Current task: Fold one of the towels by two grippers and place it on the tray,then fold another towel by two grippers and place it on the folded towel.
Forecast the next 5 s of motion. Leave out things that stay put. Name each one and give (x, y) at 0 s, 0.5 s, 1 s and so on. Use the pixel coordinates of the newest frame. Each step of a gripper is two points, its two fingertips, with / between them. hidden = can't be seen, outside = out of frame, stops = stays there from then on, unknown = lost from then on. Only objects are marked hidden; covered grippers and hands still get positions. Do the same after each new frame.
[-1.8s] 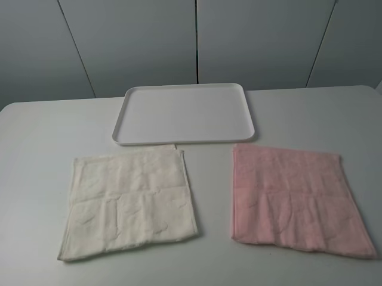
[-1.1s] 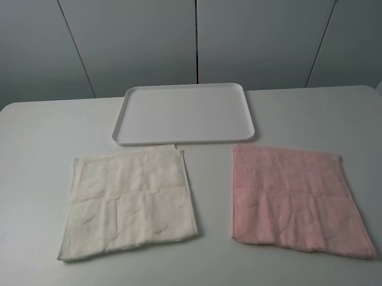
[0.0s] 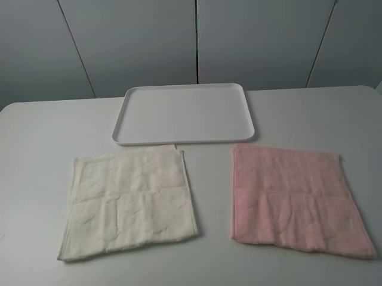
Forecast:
left gripper: outside outside (91, 125)/(67, 97) (163, 166)/(151, 126) (182, 183)/(182, 144) (194, 194)/(201, 155) (195, 197)/(204, 158) (197, 200)/(206, 161) (198, 200)/(207, 162) stops
right gripper: outside outside (357, 167)/(381, 122) (359, 178)/(370, 116) outside outside outside (375, 284)/(376, 238) (368, 283)/(371, 238) (357, 266)/(360, 235) (349, 247)/(352, 237)

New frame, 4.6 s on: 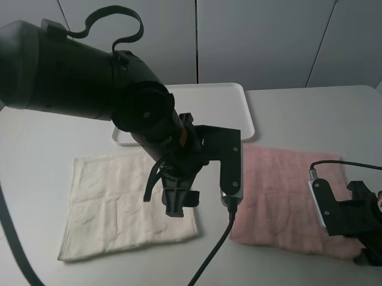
pink towel: (295, 201) (292, 201) (289, 199) (285, 196) stops
left gripper: (199, 200)/(207, 162) (202, 204)/(210, 166) (213, 234)/(222, 193) (225, 251)/(234, 209) (229, 256)/(238, 214) (234, 265)/(242, 223) (234, 261)/(241, 222) (232, 256)/(239, 220) (236, 247)/(240, 225) (239, 241)/(240, 230) (240, 235)/(241, 230)
right gripper: (354, 261)/(358, 234) (348, 246)/(351, 237) (343, 242)/(345, 236) (336, 235)/(338, 230) (335, 234)/(337, 229) (334, 234)/(337, 229) stops

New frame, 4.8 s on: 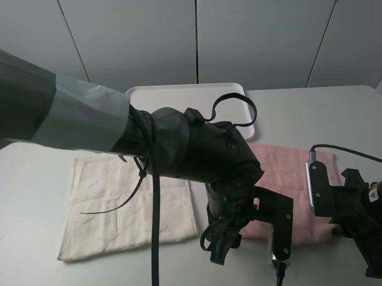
pink towel: (284, 195) (284, 194) (284, 193) (283, 192) (282, 188) (275, 175) (281, 169) (282, 169) (283, 166) stops
left gripper: (240, 238)/(241, 232) (240, 233)/(241, 228) (241, 228)/(242, 224) (237, 216)/(239, 213) (233, 203)/(235, 200) (230, 169)/(232, 166) (237, 150)/(240, 148) (240, 146)/(242, 143) (239, 144)/(242, 141) (228, 146)/(239, 149) (207, 139)/(239, 149)
right gripper: (333, 232)/(335, 228) (331, 231)/(333, 226) (328, 228)/(330, 223) (324, 231)/(327, 226) (317, 221)/(319, 217) (324, 196)/(326, 192) (325, 172)/(327, 168) (327, 168)/(329, 164) (329, 156)/(331, 153) (329, 151)/(338, 148) (324, 155)/(356, 150)

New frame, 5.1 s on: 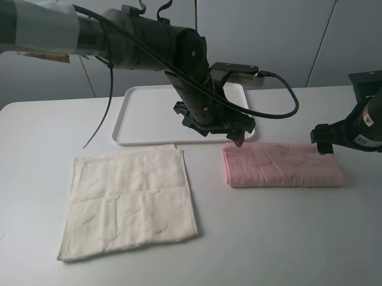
left gripper: (202, 135)/(239, 146) (206, 149)/(238, 159) (202, 149)/(234, 159) (200, 154)/(232, 164) (199, 156)/(231, 166) (198, 155)/(230, 166) stops
right gripper: (322, 154)/(361, 149) (333, 144)/(381, 140) (330, 147)/(381, 147) (321, 156)/(372, 160) (316, 158)/(365, 164) (316, 161)/(365, 165) (317, 168)/(364, 168) (315, 170)/(361, 170) (314, 169)/(357, 170) (316, 168)/(343, 167) (318, 167)/(331, 165)

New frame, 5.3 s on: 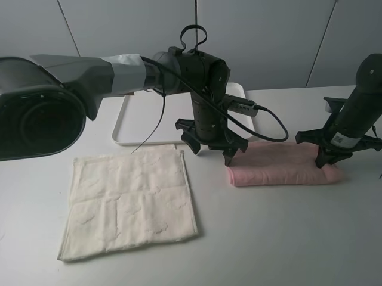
pink towel: (283, 164) (285, 166) (280, 166) (273, 164) (268, 161) (265, 161) (262, 161) (258, 162) (255, 164) stops
left gripper: (196, 154)/(227, 166) (196, 154)/(227, 166) (196, 154)/(226, 166) (196, 154)/(226, 166) (194, 150)/(225, 162) (189, 137)/(220, 147) (184, 123)/(215, 131) (179, 108)/(210, 114) (178, 107)/(209, 114) (172, 105)/(202, 111) (164, 101)/(193, 106)
right gripper: (319, 167)/(326, 164) (323, 171)/(330, 168) (304, 162)/(312, 159) (278, 154)/(287, 152) (258, 148)/(267, 148) (254, 147)/(263, 147) (250, 146)/(259, 146) (243, 144)/(252, 144) (223, 142)/(245, 152) (240, 139)/(273, 145) (268, 136)/(310, 131)

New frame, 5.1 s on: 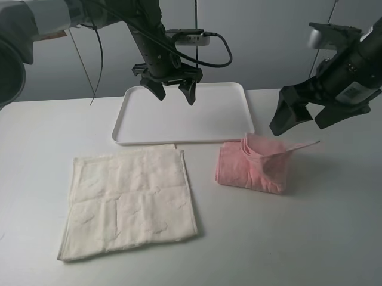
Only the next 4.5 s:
pink towel: (254, 164) (254, 164) (254, 164) (252, 164) (252, 163) (252, 164) (247, 165) (241, 165) stops
left gripper: (162, 100)/(191, 105) (160, 93)/(190, 97) (159, 89)/(188, 94) (156, 88)/(185, 94) stops
right gripper: (275, 135)/(319, 127) (310, 164)/(356, 147) (311, 171)/(358, 154) (284, 162)/(328, 154) (266, 155)/(309, 153) (258, 159)/(300, 161) (246, 155)/(287, 161) (235, 150)/(273, 161) (233, 151)/(272, 164) (244, 152)/(283, 167)

